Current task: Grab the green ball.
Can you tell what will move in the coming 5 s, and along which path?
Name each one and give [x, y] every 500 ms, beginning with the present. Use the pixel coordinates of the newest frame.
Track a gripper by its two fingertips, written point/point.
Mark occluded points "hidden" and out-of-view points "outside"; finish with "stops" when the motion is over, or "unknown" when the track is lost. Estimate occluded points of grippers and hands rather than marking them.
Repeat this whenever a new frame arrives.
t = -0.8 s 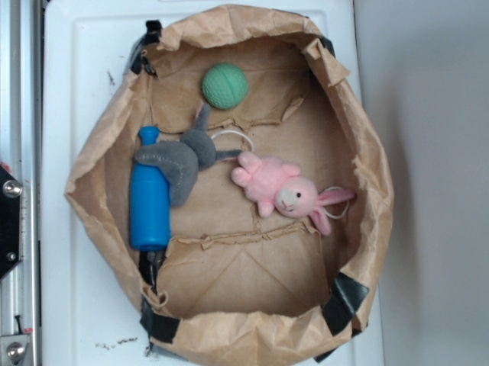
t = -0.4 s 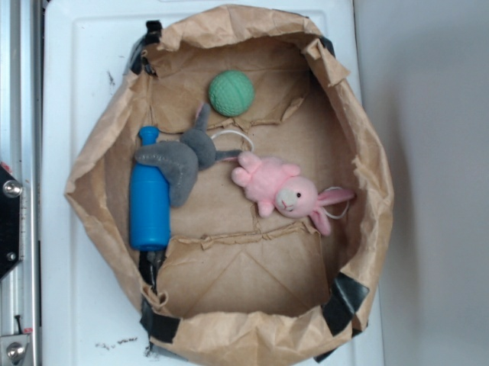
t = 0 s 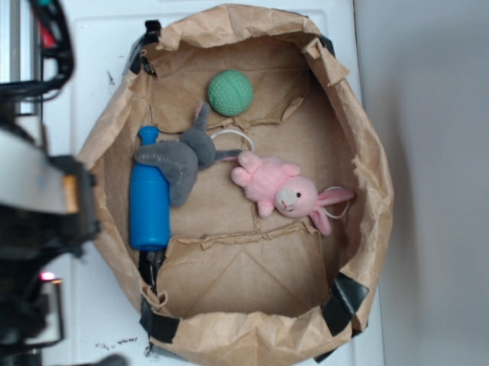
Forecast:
robot gripper: outside [180, 122]/[233, 187] [183, 120]/[237, 185] [180, 122]/[229, 178] [210, 133]/[256, 191] [213, 95]/[258, 153] [206, 76]/[250, 133] [203, 85]/[253, 138] [210, 92]/[269, 139] [209, 93]/[267, 141] [204, 91]/[256, 145]

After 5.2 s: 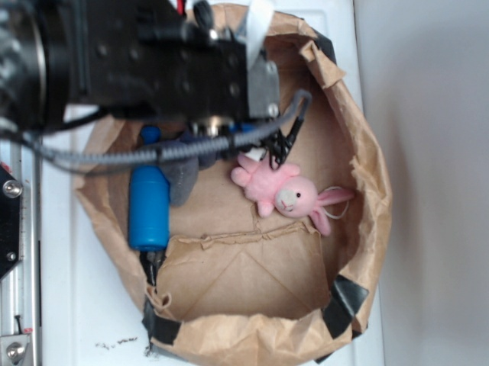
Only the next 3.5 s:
robot gripper: [202, 90]/[252, 146] [215, 82]/[262, 133] [227, 73]/[271, 120] [234, 79]/[274, 119] [238, 93]/[271, 127] [241, 95]/[275, 128] [245, 98]/[278, 129] [248, 100]/[281, 131]

